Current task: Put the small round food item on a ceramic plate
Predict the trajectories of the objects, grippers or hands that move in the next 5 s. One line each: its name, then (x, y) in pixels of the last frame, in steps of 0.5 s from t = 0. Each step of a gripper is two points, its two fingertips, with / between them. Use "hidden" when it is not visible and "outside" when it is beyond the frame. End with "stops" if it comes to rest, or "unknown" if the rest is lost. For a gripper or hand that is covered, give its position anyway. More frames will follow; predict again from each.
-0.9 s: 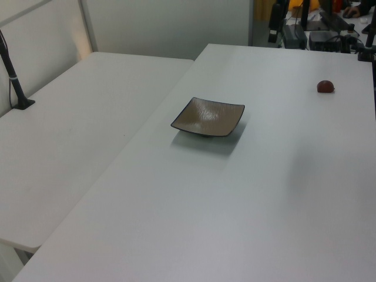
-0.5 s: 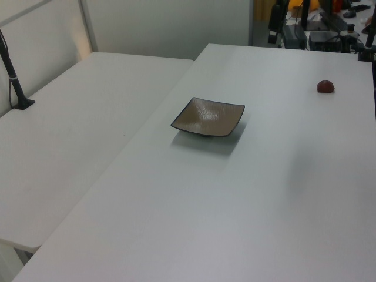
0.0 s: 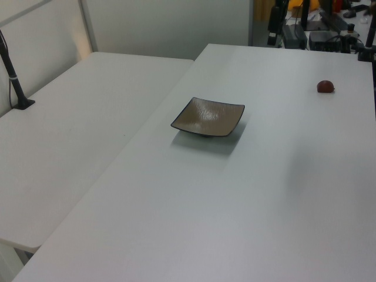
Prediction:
small round brown food item: (325, 87) (325, 87) (325, 87) (325, 87) (325, 87) (325, 87) (325, 87) (325, 87) (325, 86) (318, 71) (304, 38)
gripper: (278, 36)/(272, 47) (288, 39)/(290, 50) (303, 28)/(307, 36) (316, 30)/(319, 38) (327, 51)/(330, 62) (329, 65)/(332, 77) (326, 77)/(330, 89) (326, 85)/(329, 96) (326, 89)/(327, 93) (319, 75)/(320, 78) (305, 40)/(306, 44)

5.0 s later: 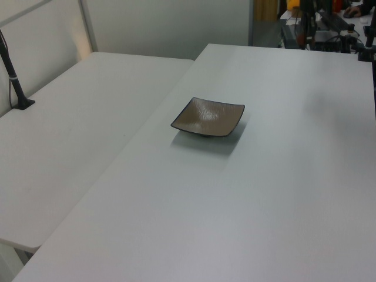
small round brown food item: (305, 39) (289, 27) (267, 39) (232, 65) (217, 93) (208, 115) (205, 121) stops
gripper: (306, 41)/(307, 45) (291, 31)/(292, 35) (270, 43)/(270, 46) (233, 71)/(231, 75) (216, 99)/(214, 103) (210, 120)/(208, 125) (209, 125)/(205, 131) (210, 118)/(204, 131) (222, 83)/(215, 96) (280, 25)/(274, 37) (304, 30)/(301, 42)

